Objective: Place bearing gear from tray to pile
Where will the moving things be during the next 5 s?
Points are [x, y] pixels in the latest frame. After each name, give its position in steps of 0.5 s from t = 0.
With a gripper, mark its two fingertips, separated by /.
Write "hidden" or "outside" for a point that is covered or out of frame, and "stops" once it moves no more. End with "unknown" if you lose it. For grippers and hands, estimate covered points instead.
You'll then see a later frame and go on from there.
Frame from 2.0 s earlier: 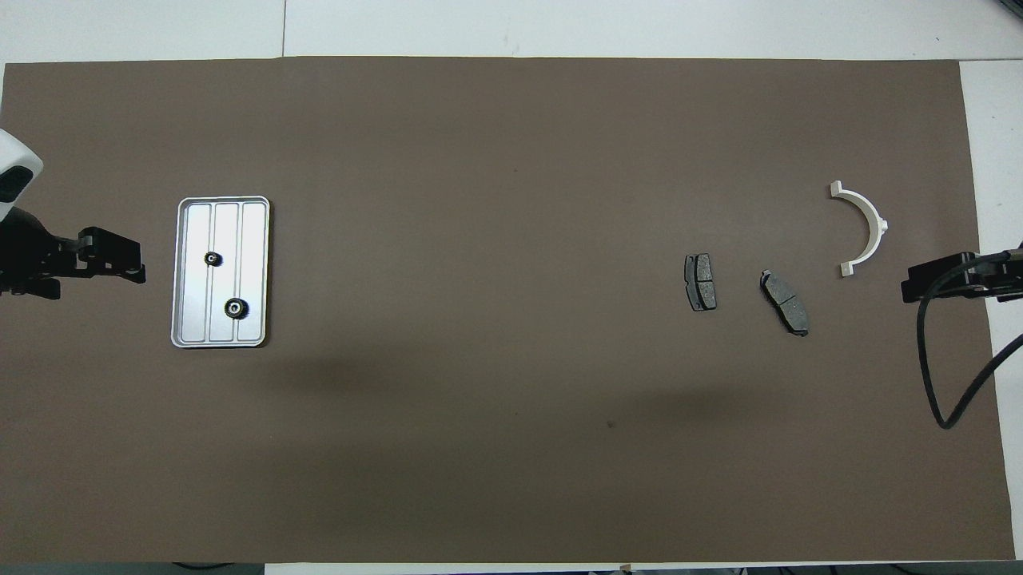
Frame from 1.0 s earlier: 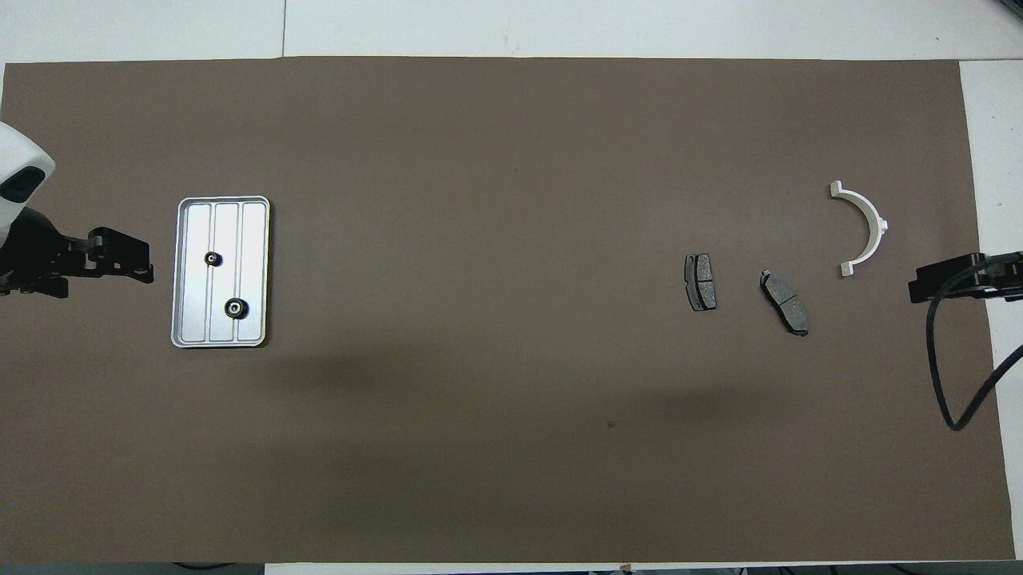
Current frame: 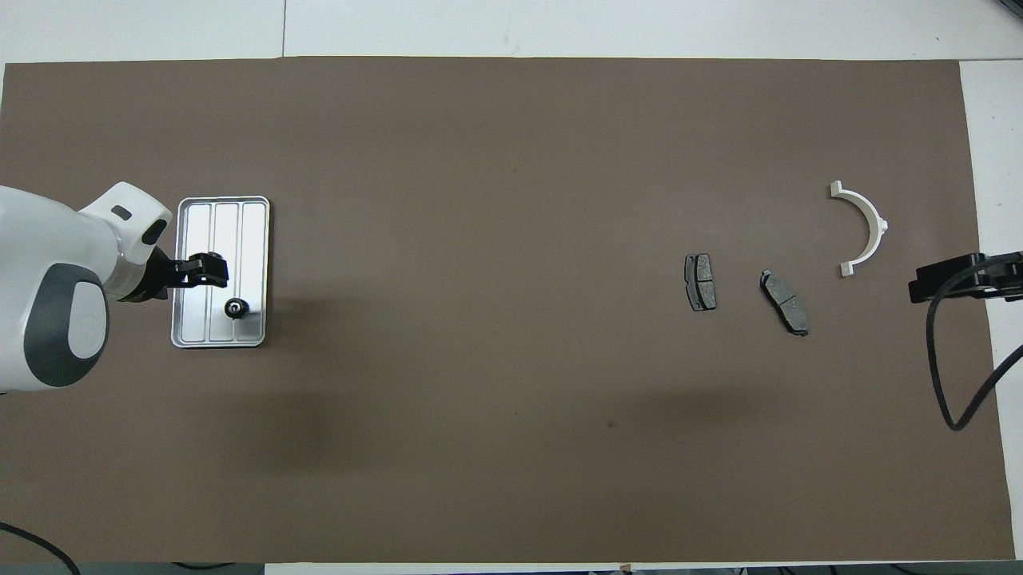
larger black bearing gear: [237, 308] [237, 308] [237, 308] [237, 308] [235, 302] [320, 267] hidden hidden hidden [505, 292] [505, 292]
robot's left gripper: [223, 281]/[168, 293] [240, 294]/[199, 304] [248, 296]/[207, 305] [249, 301]/[212, 309] [241, 296]/[220, 301] [338, 258]/[317, 267] [489, 263]/[470, 274] [514, 287]/[497, 297] [510, 275]/[476, 295] [403, 242]/[347, 267] [248, 252]/[192, 263]
robot's right gripper: [1007, 290]/[918, 292] [1007, 290]/[918, 292] [1006, 291]/[917, 292] [1006, 291]/[917, 293] [1007, 292]/[918, 293] [1013, 284]/[924, 285] [1008, 279]/[920, 279] [980, 258]/[896, 260] [973, 256]/[890, 258] [909, 217]/[833, 219] [699, 203]/[634, 195]

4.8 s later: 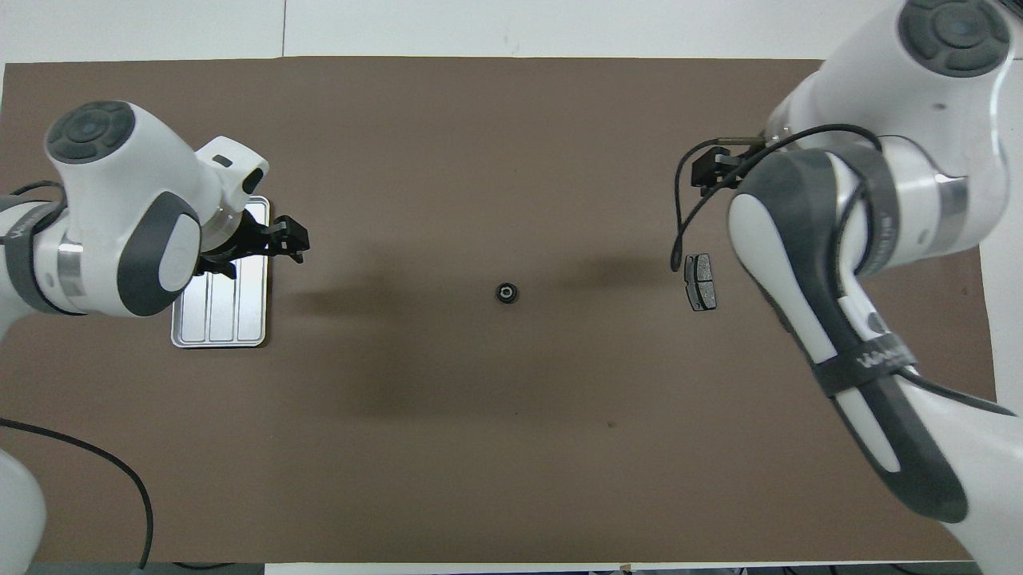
robot's left gripper: [305, 253]/[245, 270] [237, 258]/[194, 265] [211, 262]/[174, 266] [213, 257]/[177, 262] [216, 255]/[185, 261] [221, 254]/[191, 260] [214, 256]/[200, 258] [258, 235]/[244, 240] [410, 240]/[396, 247] [517, 269]/[505, 276] [533, 269]/[521, 276]
robot's right gripper: [790, 194]/[719, 191] [593, 245]/[534, 231] [543, 265]/[483, 257] [529, 285]/[472, 286] [535, 292]/[479, 294] [537, 294]/[482, 296] [531, 295]/[489, 297] [523, 297]/[503, 298] [649, 201]/[624, 203] [823, 165]/[800, 172] [826, 198]/[806, 206]

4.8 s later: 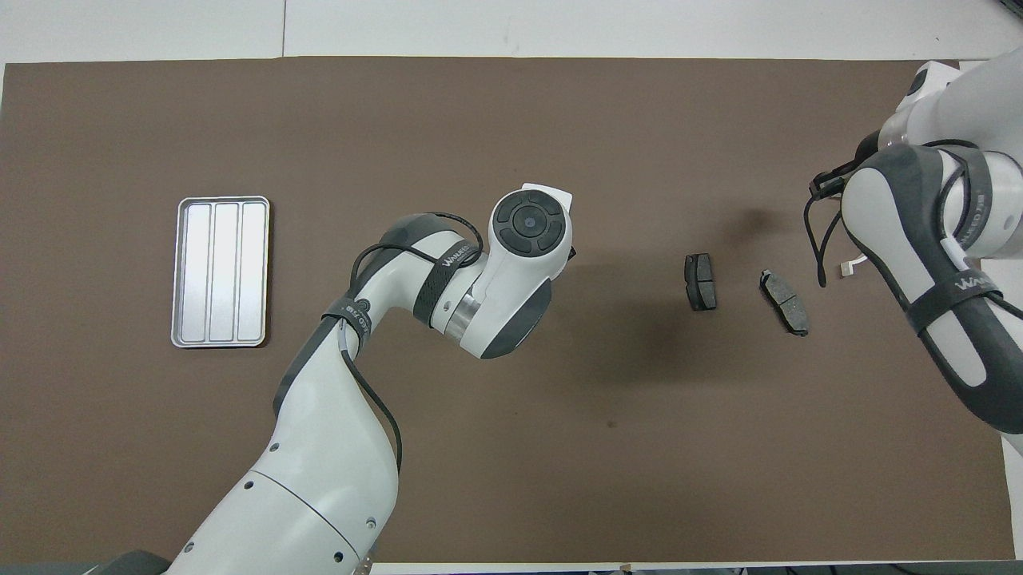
robot's left gripper: [535, 272]/[523, 279] [533, 270]/[521, 277] [534, 270]/[515, 281] [491, 218]/[444, 255] [312, 173]/[254, 218] [205, 210]/[132, 244] [160, 247]/[82, 273] [146, 249]/[68, 273] [146, 261]/[67, 282] [153, 274]/[74, 293] [145, 270]/[64, 285]
robot's right gripper: [837, 183]/[816, 191] [816, 207]/[797, 214] [807, 213]/[788, 220] [799, 215]/[781, 222] [822, 203]/[774, 218] [779, 193]/[712, 203] [620, 263]/[550, 264] [572, 269]/[510, 271] [558, 275]/[500, 278] stops

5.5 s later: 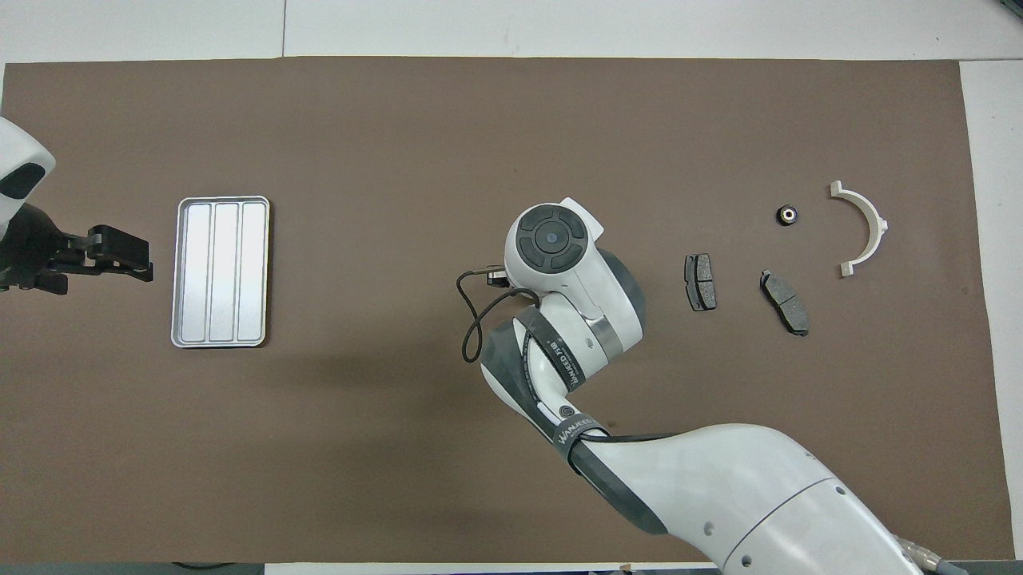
robot's left gripper: [142, 271]/[60, 284] [141, 268]/[59, 281] [137, 253]/[55, 266] [142, 244]/[60, 257] stops
robot's right gripper: [546, 281]/[519, 282] [575, 243]/[560, 244] [757, 161]/[742, 166] [782, 189]/[768, 194] [746, 205]/[732, 209] [738, 216]/[725, 220] [760, 196]/[715, 208] [838, 170]/[767, 186] [942, 195]/[854, 206] [976, 217]/[885, 223] [995, 218]/[904, 221]

